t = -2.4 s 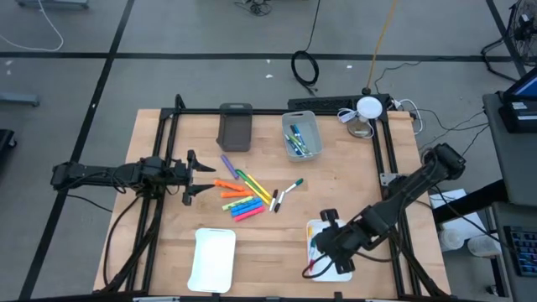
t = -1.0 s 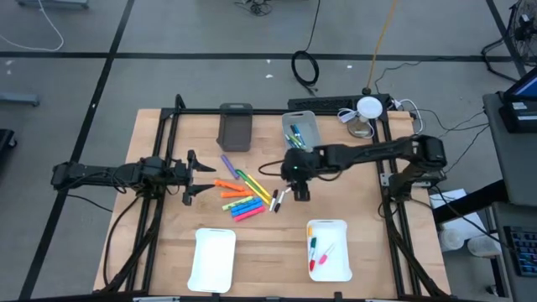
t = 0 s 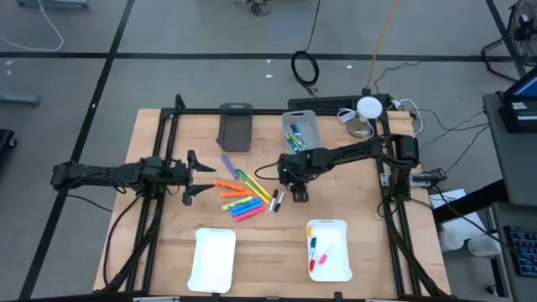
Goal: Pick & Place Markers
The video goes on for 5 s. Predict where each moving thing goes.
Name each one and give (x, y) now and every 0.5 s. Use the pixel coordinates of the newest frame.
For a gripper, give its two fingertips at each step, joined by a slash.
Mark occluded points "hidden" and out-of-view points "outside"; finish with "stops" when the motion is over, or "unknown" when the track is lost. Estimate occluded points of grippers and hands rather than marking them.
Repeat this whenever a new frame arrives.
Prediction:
robot's right gripper: (292, 188)/(291, 179) (292, 184)/(292, 183) (290, 192)/(290, 191) (308, 224)/(307, 222) (332, 249)/(331, 247) (329, 251)/(328, 247) (311, 250)/(307, 241) (285, 202)/(283, 193) (279, 200)/(277, 194) (279, 201)/(277, 195) (281, 201)/(280, 200)

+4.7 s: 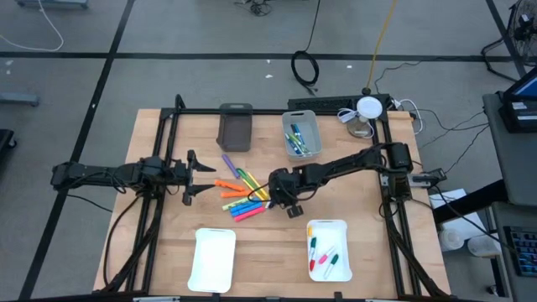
white marker with black cap: hidden hidden (284, 221) (314, 239) (327, 240) (325, 242) stops
robot's right gripper: (281, 201)/(279, 196) (280, 203)/(280, 202) (284, 220)/(284, 218) (323, 238)/(322, 237) (332, 239)/(331, 237) (329, 244)/(327, 238) (301, 230)/(298, 220) (276, 203)/(273, 190) (271, 197)/(269, 187) (272, 191)/(271, 182) (278, 197)/(277, 188)

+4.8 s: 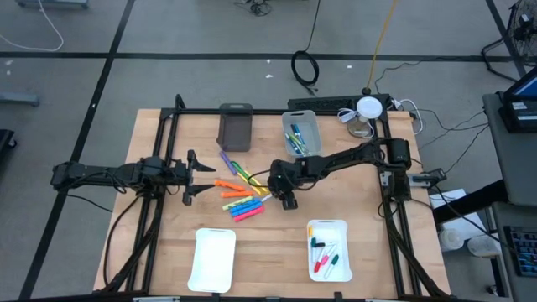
white marker with black cap: (271, 195) (271, 195) (265, 197) (284, 222) (304, 243) (333, 251) (333, 266) (329, 275) stops
pink highlighter: (249, 214) (249, 214) (250, 217) (252, 228) (254, 239) (257, 250) (259, 257) (260, 263) (261, 271) stops
blue highlighter: (247, 209) (247, 209) (247, 212) (247, 219) (248, 225) stops
blue highlighter: (245, 205) (245, 205) (244, 207) (245, 214) (245, 220) (245, 225) (245, 224) (245, 221) stops
robot's right gripper: (276, 196)/(275, 188) (277, 197)/(276, 191) (277, 198)/(277, 197) (279, 204)/(278, 203) (322, 249)/(321, 248) (334, 253)/(334, 251) (333, 252)/(331, 243) (338, 250)/(334, 240) (346, 229)/(342, 220) (352, 218)/(348, 210) (349, 209)/(346, 201)

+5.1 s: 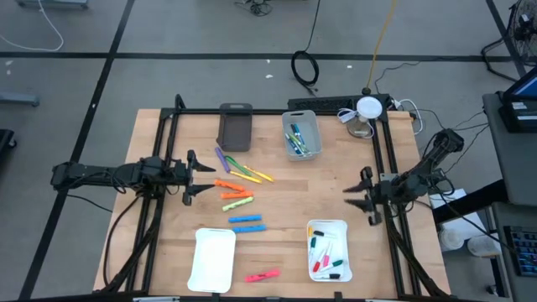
robot's left gripper: (216, 171)/(215, 185) (216, 171)/(215, 185) (216, 171)/(215, 185) (216, 171)/(215, 185) (216, 171)/(215, 185) (216, 171)/(215, 185) (212, 180)/(206, 194) (175, 228)/(166, 239) (204, 210)/(193, 226) (254, 239)/(250, 258) (265, 264)/(264, 282)
robot's right gripper: (345, 200)/(344, 192) (340, 186)/(340, 180) (337, 168)/(338, 166) (339, 164)/(340, 164) stops

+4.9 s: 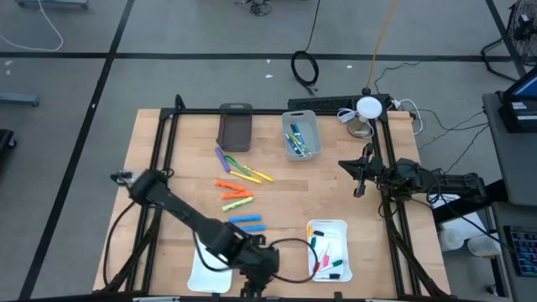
pink highlighter: hidden hidden (261, 271) hidden (261, 269) (262, 266) (264, 263) (268, 255) (253, 246) (217, 249) (218, 260)
robot's left gripper: (267, 269)/(266, 287) (270, 264)/(271, 280) (276, 277)/(274, 294) (263, 252)/(263, 269) (258, 259)/(259, 275) (256, 261)/(257, 277) (256, 249)/(257, 262) (266, 250)/(266, 254) (246, 246)/(247, 250) (204, 260)/(207, 262) (216, 262)/(220, 266)

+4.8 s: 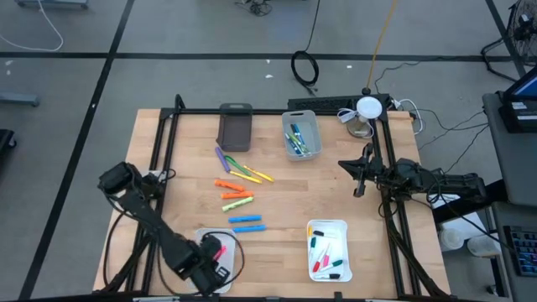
pink highlighter: (216, 258) (223, 263) (225, 265) (225, 265) (225, 265) (225, 265) (225, 265) (220, 263) (207, 254) (192, 240) hidden
white plastic tray: (212, 260) (214, 260) (214, 260) (214, 260) (214, 260) (214, 260) (214, 260) (212, 258) (206, 252) (196, 243) (196, 243)
robot's left gripper: (210, 265)/(213, 267) (214, 261)/(221, 269) (219, 245)/(226, 255) (241, 207)/(244, 217) (263, 213)/(262, 222) (259, 218)/(259, 227) (257, 233)/(256, 243) (257, 233)/(256, 242) (258, 230)/(257, 238) (261, 234)/(261, 237) (256, 222)/(257, 225)

